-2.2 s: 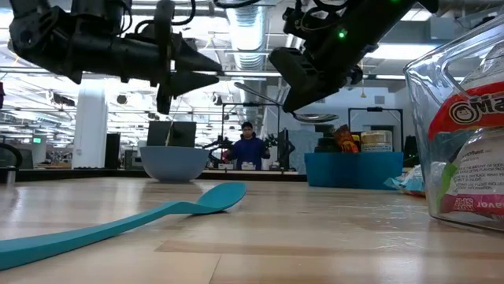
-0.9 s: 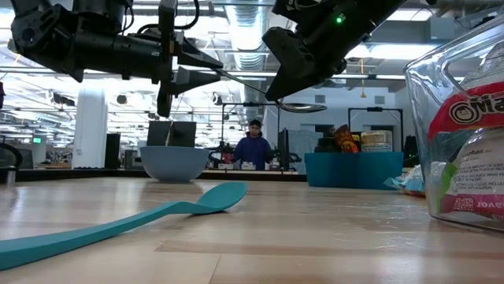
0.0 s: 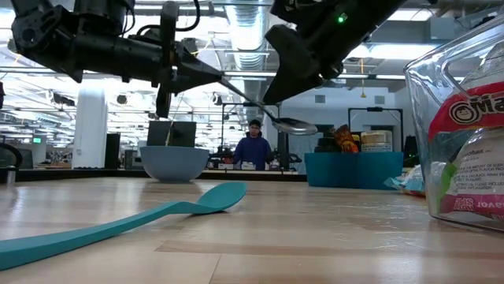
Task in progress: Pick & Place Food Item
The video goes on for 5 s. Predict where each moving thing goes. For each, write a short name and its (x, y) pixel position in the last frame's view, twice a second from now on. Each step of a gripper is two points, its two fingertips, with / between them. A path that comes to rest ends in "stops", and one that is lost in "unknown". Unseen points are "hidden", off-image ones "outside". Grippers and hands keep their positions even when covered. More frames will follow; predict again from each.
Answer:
metal spoon: (272, 111) (272, 110) (261, 95) (245, 59) (203, 34) (122, 25) (57, 5) hidden hidden hidden hidden
robot's left gripper: (221, 75)/(221, 75) (221, 74)/(221, 74) (217, 63)/(217, 63) (194, 15)/(194, 15) outside outside outside outside outside (9, 33)/(7, 30) (10, 35)/(3, 27)
robot's right gripper: (267, 102)/(269, 102) (266, 103)/(271, 102) (276, 70)/(281, 68) (315, 53)/(320, 50) (328, 57)/(333, 54) (326, 59)/(332, 57) (325, 60)/(331, 58) stops

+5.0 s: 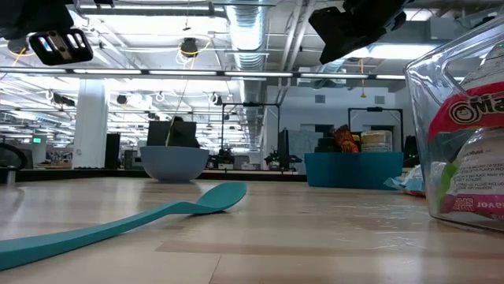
metal spoon: hidden (4, 42) hidden (9, 113) stops
robot's left gripper: (10, 35)/(3, 27) (14, 40)/outside (0, 48)/outside outside (109, 45)/(103, 28) outside outside outside outside outside outside
robot's right gripper: (322, 62)/(328, 60) (322, 62)/(328, 60) (323, 64)/(329, 62) (326, 76)/(332, 73) (326, 76)/(332, 73) (326, 75)/(332, 73) (326, 77)/(332, 74) (322, 83)/(328, 81) (321, 85)/(327, 83) (320, 90)/(325, 87) (290, 115)/(293, 113)

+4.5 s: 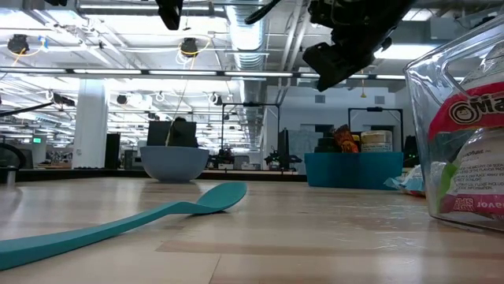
robot's left gripper: outside outside outside outside outside (233, 23)/(233, 23) (206, 57)/(206, 57) (214, 77)/(214, 77) (198, 109)/(198, 109) (200, 117)/(200, 117) (219, 92)/(219, 92)
robot's right gripper: (320, 90)/(325, 87) (290, 115)/(293, 113) (271, 124)/(271, 124) (293, 121)/(292, 120) (315, 122)/(314, 120) (324, 110)/(323, 110) (321, 107)/(321, 108) stops

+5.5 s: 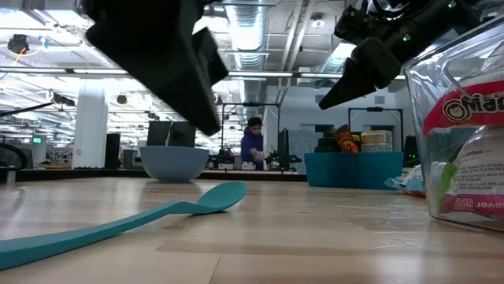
teal plastic spoon: (126, 223) (126, 223) (113, 218) (107, 217) (101, 216) stops
robot's left gripper: (214, 131)/(214, 131) (208, 202)/(208, 202) (183, 221)/(183, 221) (195, 218)/(195, 218) (179, 168)/(179, 168) (177, 131)/(177, 131) (176, 130)/(176, 130) (215, 111)/(215, 111) (244, 53)/(244, 53) (226, 117)/(226, 117) (190, 135)/(190, 135)
robot's right gripper: (320, 107)/(321, 107) (320, 107)/(320, 107) (320, 107)/(321, 107) (320, 107)/(321, 107) (320, 107)/(321, 107) (321, 107)/(321, 108) (320, 107)/(321, 107) (321, 108)/(321, 108) (320, 113)/(321, 112) (318, 118)/(319, 117) (318, 119)/(319, 118)

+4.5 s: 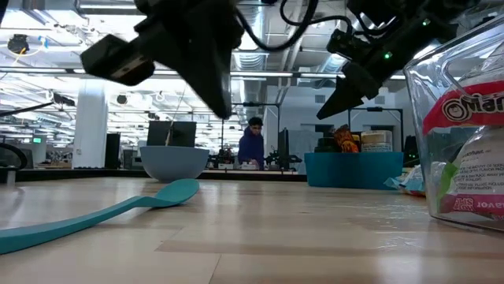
teal plastic spoon: (99, 216) (99, 216) (99, 216) (99, 216) (99, 216) (99, 216) (93, 212) (87, 209) (82, 206) stops
robot's left gripper: (226, 117)/(226, 117) (190, 135)/(190, 135) (191, 147)/(191, 147) (212, 143)/(212, 143) (186, 157)/(186, 157) (177, 176)/(177, 176) (140, 211)/(140, 211) (134, 211)/(134, 211) (143, 193)/(143, 193) (127, 191)/(127, 191) (123, 191)/(123, 191)

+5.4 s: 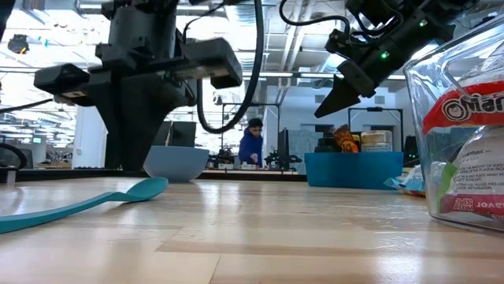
teal plastic spoon: (82, 206) (82, 206) (82, 206) (82, 206) (82, 206) (82, 206) (80, 205) (72, 204) stops
robot's left gripper: (131, 173)/(131, 173) (128, 170)/(131, 170) (130, 172)/(157, 171) (121, 172)/(150, 171) (117, 181)/(148, 180) (108, 190)/(137, 190) (98, 203)/(129, 202) (75, 199)/(105, 203) (77, 199)/(110, 202) (87, 201)/(118, 202) (95, 201)/(109, 202)

